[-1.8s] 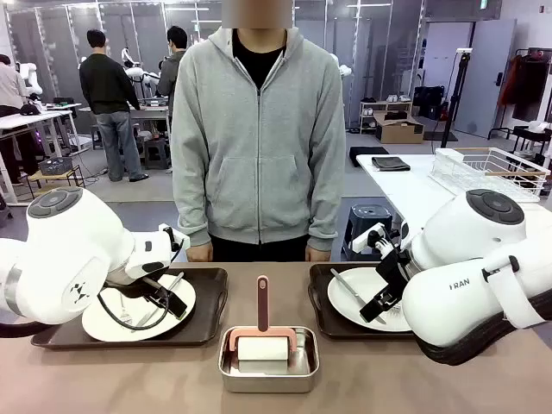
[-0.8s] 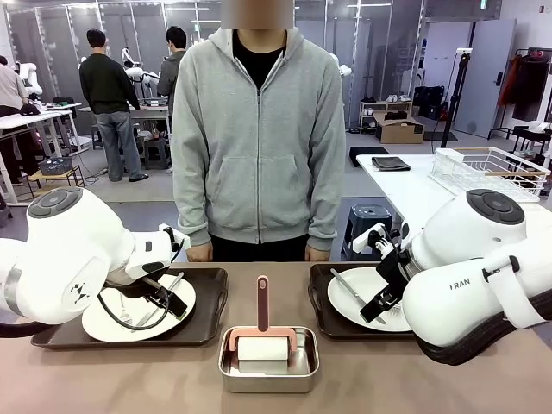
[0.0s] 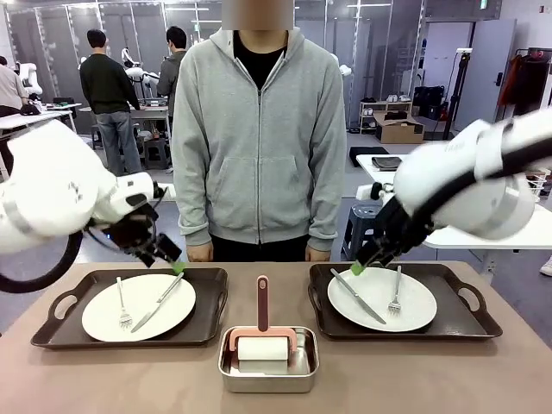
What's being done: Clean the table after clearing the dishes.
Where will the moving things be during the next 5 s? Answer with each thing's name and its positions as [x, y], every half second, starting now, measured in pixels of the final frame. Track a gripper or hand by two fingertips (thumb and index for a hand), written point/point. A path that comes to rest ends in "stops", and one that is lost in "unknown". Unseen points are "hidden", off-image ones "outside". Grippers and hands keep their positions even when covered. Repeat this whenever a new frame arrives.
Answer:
dark brown tray: [134, 308] [134, 308] [134, 308] [134, 308] [134, 308] [134, 308] [134, 308] [134, 308] [135, 307] [149, 297] [248, 234]
white plate: [139, 307] [139, 307] [139, 307] [139, 307] [139, 307] [139, 307] [139, 307] [139, 307] [140, 306] [152, 296] [246, 231]
silver fork: [122, 304] [122, 304] [122, 304] [122, 304] [122, 304] [122, 304] [122, 304] [123, 303] [124, 303] [135, 292] [231, 231]
silver knife: [158, 303] [158, 303] [158, 303] [158, 303] [158, 303] [158, 303] [158, 303] [158, 302] [158, 302] [167, 293] [255, 230]
hand on the left: [210, 261]/[205, 268] [210, 261]/[205, 268] [210, 261]/[205, 268] [211, 261]/[206, 268] [211, 261]/[206, 268] [210, 258]/[207, 265] [208, 253]/[208, 260] [171, 260]/[167, 266] [125, 271]/[115, 274] [109, 268]/[95, 270] [184, 220]/[175, 225]
hand on the right: [307, 260]/[312, 267] [307, 260]/[312, 267] [307, 260]/[312, 267] [307, 259]/[312, 267] [306, 259]/[311, 267] [306, 259]/[311, 267] [305, 260]/[310, 267] [277, 265]/[283, 272] [242, 271]/[250, 279] [229, 267]/[238, 275] [295, 215]/[304, 221]
robot's left gripper: [179, 272]/[152, 265] [184, 206]/[169, 223] [110, 173]/[124, 205] [24, 190]/[36, 226] outside outside stops
robot's right gripper: [383, 264]/[356, 272] [378, 238]/[364, 219] [420, 236]/[419, 201] [510, 251]/[514, 212] outside outside stops

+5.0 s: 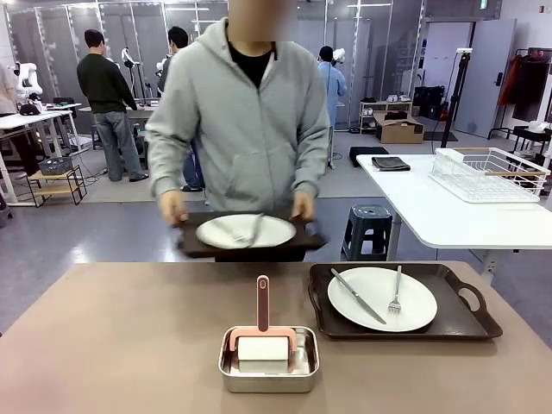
dark brown tray: [248, 234] [371, 200] [391, 193] [409, 186] [414, 185] stops
white plate: [246, 231] [372, 199] [390, 191] [406, 185] [412, 184] stops
silver fork: [231, 231] [362, 203] [384, 192] [401, 186] [410, 186] [414, 186] [414, 175] [414, 148] [413, 139] [428, 133] [441, 138]
silver knife: [255, 230] [369, 196] [387, 188] [402, 182] [407, 182] stops
dark gray cloth: [391, 163] [391, 163] [391, 163] [391, 163] [391, 163] hidden hidden hidden [417, 141] [415, 134] hidden
hand on the left: [184, 220]/[175, 225] [320, 212]/[310, 216] [374, 204]/[367, 210] [411, 198]/[405, 204] [415, 191]/[409, 198] [416, 184]/[412, 189] [418, 174]/[414, 178] [416, 150]/[413, 156] [413, 140]/[408, 147] [426, 135]/[423, 142] [429, 145]/[425, 151]
hand on the right: [295, 215]/[304, 221] [358, 180]/[367, 181] outside outside outside outside outside outside [407, 132]/[415, 135] outside outside
robot's left gripper: outside outside [27, 190]/[21, 212] [119, 225]/[122, 226] [174, 287]/[183, 272] [174, 287]/[182, 271] [183, 297]/[194, 278] [222, 300]/[232, 281] [239, 307]/[247, 288] [255, 309]/[259, 290] [260, 311]/[265, 294]

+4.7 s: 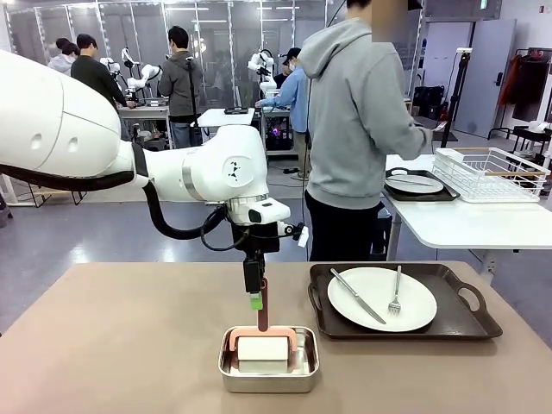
white plate: [414, 184] [414, 184] [414, 184] [414, 184] [414, 184] [414, 184] [414, 184] [414, 184] [414, 184] [413, 181] [409, 165]
silver fork: [436, 129] [444, 144] [452, 159] stops
silver knife: [409, 182] [409, 182] [409, 182] hidden hidden hidden [447, 123] [452, 136] [454, 148] [452, 158] [452, 158]
pink lint roller: [263, 330] [263, 330] [263, 330] [263, 330] [263, 329] [219, 282] [175, 236] [177, 238] [176, 247] [175, 265] [186, 282]
dark gray cloth: [414, 129] hidden hidden hidden [414, 150] hidden hidden hidden [383, 155] hidden [412, 153]
hand on the left: [434, 131]/[431, 138] [425, 155]/[421, 160] [417, 179]/[411, 183] [409, 173]/[404, 178] [409, 147]/[405, 154] [427, 137]/[424, 144] [444, 127]/[443, 134] [454, 131]/[452, 138] [448, 152]/[444, 158] [421, 184]/[414, 190] [415, 161]/[411, 168]
robot's left gripper: [258, 309]/[262, 291] [260, 314]/[264, 300] [262, 314]/[264, 307] [263, 313]/[263, 311] [263, 310]/[263, 309] [227, 229]/[223, 227] [166, 222]/[159, 224] [169, 229]/[162, 231] [166, 232]/[159, 235] [161, 255]/[155, 260] [174, 275]/[170, 281]

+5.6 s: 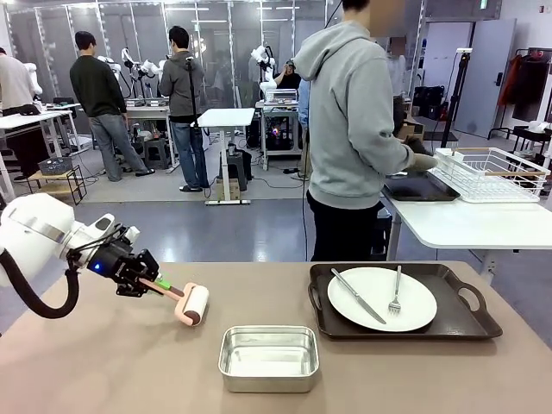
white plate: [414, 162] [420, 163] [450, 152] [486, 138] [504, 141] [502, 157] [507, 158] stops
pink lint roller: [182, 298] [170, 299] [140, 297] [105, 294] [79, 291] [67, 276] [63, 259] [65, 269] [99, 254] [134, 239] [180, 254]
dark gray cloth: [414, 150] [413, 151] [406, 153] [399, 155] [394, 156] hidden hidden [397, 158] [394, 161] stops
hand on the left: [432, 159]/[429, 166] [436, 159]/[434, 168] [461, 148]/[460, 156] [493, 133]/[491, 141] [512, 132]/[509, 140] [516, 144]/[515, 152] [487, 159]/[489, 168] [404, 200]/[398, 208] [389, 207]/[380, 213] [374, 214]/[363, 219] [358, 216]/[348, 221]
hand on the right: outside outside outside outside outside outside outside [389, 149]/[398, 150] [384, 155]/[391, 154] [380, 162]/[384, 159] [370, 177]/[374, 177]
robot's left gripper: [168, 288]/[164, 294] [156, 292]/[153, 297] [121, 290]/[117, 295] [90, 284]/[85, 289] [64, 277]/[58, 281] [59, 265]/[51, 267] [55, 247]/[47, 249] [57, 254]/[49, 256] [56, 253]/[49, 255] [115, 227]/[109, 226] [181, 230]/[179, 227]

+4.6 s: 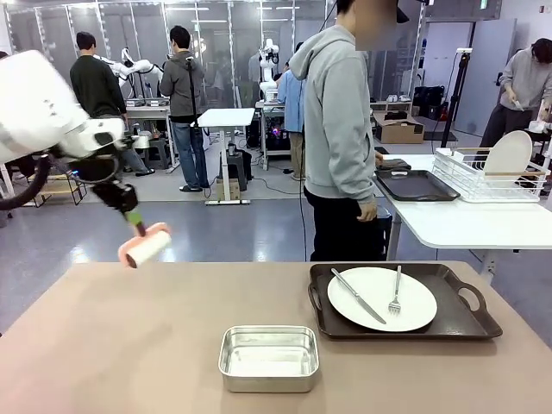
pink lint roller: [141, 235] [190, 259] [239, 282] [252, 295] [256, 304] [259, 313] [260, 321] [261, 329] stops
hand on the left: [371, 216]/[360, 220] [355, 216]/[346, 221] [339, 216]/[331, 221] [301, 222]/[296, 228] [257, 230]/[255, 235] [223, 237]/[222, 243] [223, 247]/[221, 252] [224, 256]/[221, 262] [219, 259]/[215, 265] [212, 260]/[208, 267] [222, 259]/[217, 266]
hand on the right: [379, 163]/[383, 160] [368, 181]/[371, 181] [357, 199]/[359, 203] [341, 213]/[343, 218] [323, 226]/[325, 231] [310, 238]/[312, 244] [315, 247]/[319, 253] [321, 255]/[326, 261] [316, 258]/[321, 264] [310, 259]/[314, 266] [316, 258]/[321, 265]
robot's left gripper: [134, 221]/[129, 220] [192, 236]/[191, 231] [241, 266]/[243, 260] [249, 273]/[251, 267] [255, 287]/[257, 280] [261, 299]/[262, 292] [263, 309]/[264, 303] [263, 317]/[263, 311] [262, 319]/[263, 305] [263, 309]/[263, 291] [262, 306]/[262, 281]

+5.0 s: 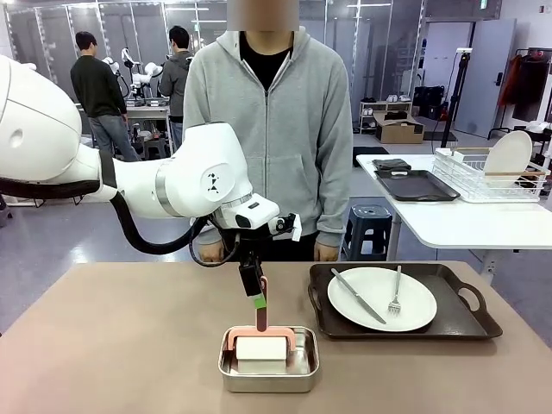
dark brown tray: [400, 301] [400, 301] [400, 301] [400, 301] [400, 301] [400, 301] [400, 301] [400, 301] [400, 301] [400, 301] [389, 293]
white plate: [382, 299] [382, 299] [382, 299] [382, 299] [382, 299] [382, 299] [382, 299] [382, 299] [382, 299] [382, 299] [373, 291]
silver fork: [397, 292] [397, 292] [397, 292] [397, 292] [397, 292] [397, 292] [397, 292] [397, 292] [397, 292] [397, 292] [386, 283]
hand on the left: [222, 259]/[217, 266] [221, 259]/[216, 266] [220, 259]/[216, 266] [220, 260]/[216, 267] [221, 260]/[216, 267] [220, 260]/[216, 267] [219, 260]/[215, 267] [228, 258]/[225, 265] [261, 252]/[261, 260] [305, 263]/[301, 275] [305, 270]/[300, 281]
hand on the right: [316, 258]/[321, 265] [314, 258]/[319, 265] [313, 258]/[318, 265] [314, 258]/[319, 265] [314, 258]/[319, 265] [314, 258]/[319, 265] [313, 258]/[318, 265] [323, 258]/[329, 264] [382, 248]/[389, 254] [435, 271]/[447, 269] [424, 265]/[437, 263]
robot's left gripper: [262, 306]/[262, 281] [261, 307]/[262, 282] [261, 307]/[262, 282] [239, 255]/[232, 245] [136, 189]/[132, 213] outside outside outside stops

